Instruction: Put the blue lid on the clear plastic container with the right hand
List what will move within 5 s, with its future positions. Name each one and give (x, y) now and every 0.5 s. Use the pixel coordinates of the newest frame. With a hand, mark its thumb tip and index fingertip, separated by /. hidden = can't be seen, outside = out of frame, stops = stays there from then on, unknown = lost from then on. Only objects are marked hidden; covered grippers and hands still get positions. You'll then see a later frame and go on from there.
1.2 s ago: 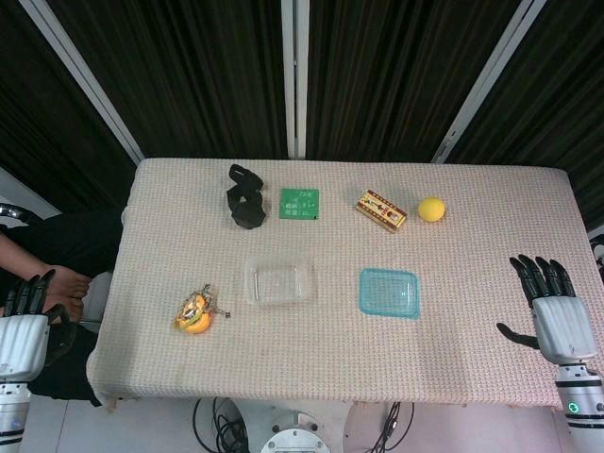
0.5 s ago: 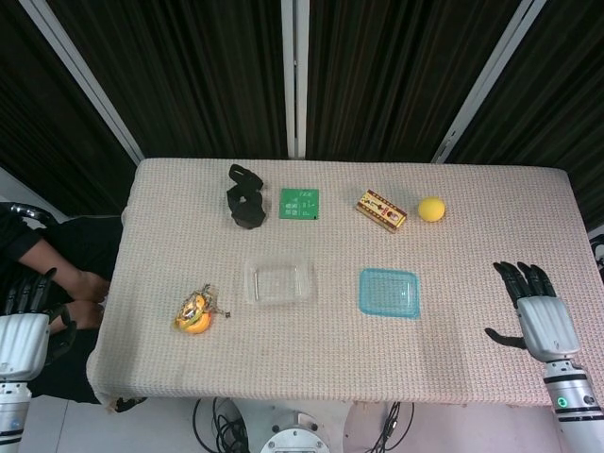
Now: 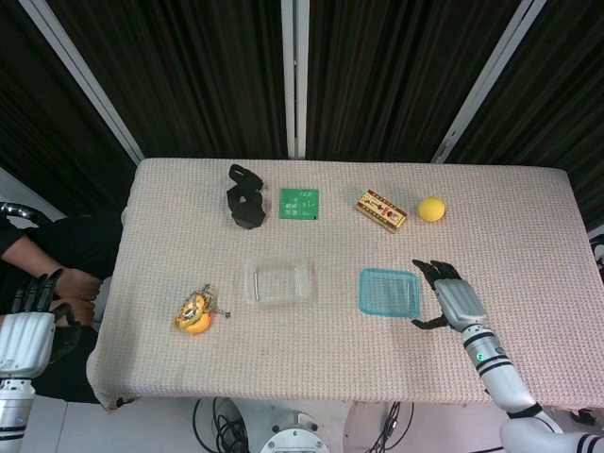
blue plastic lid: (389, 293) (389, 293) (389, 293) (390, 289) (353, 279) (309, 275) (275, 281) (273, 279) (273, 279) (277, 279) (278, 279)
right robot hand: (412, 321)/(413, 261) (385, 320)/(384, 262) (377, 317)/(376, 260) (377, 313)/(376, 257) (344, 305)/(337, 247) (303, 302)/(290, 244) (269, 306)/(255, 251) (264, 304)/(253, 250) (264, 303)/(253, 249) (267, 305)/(258, 250) (268, 305)/(258, 248)

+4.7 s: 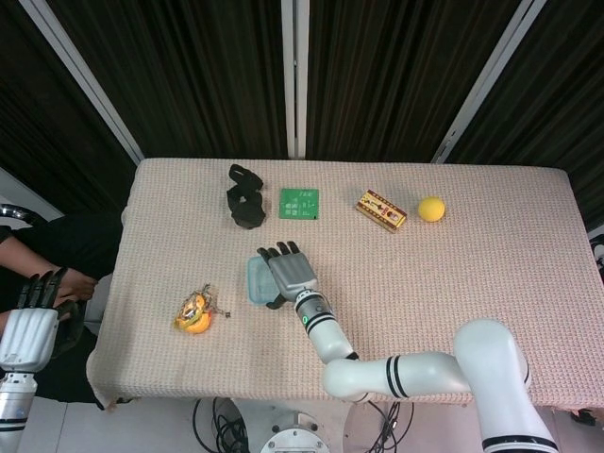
right robot hand: (267, 305)/(258, 250) (268, 306)/(259, 247) (272, 309)/(257, 249) (287, 312)/(272, 252) (296, 314)/(280, 255) (301, 327)/(282, 268) (307, 341)/(285, 282) (302, 338)/(280, 278) (284, 330)/(260, 272) (274, 326)/(249, 269) (278, 321)/(255, 262)

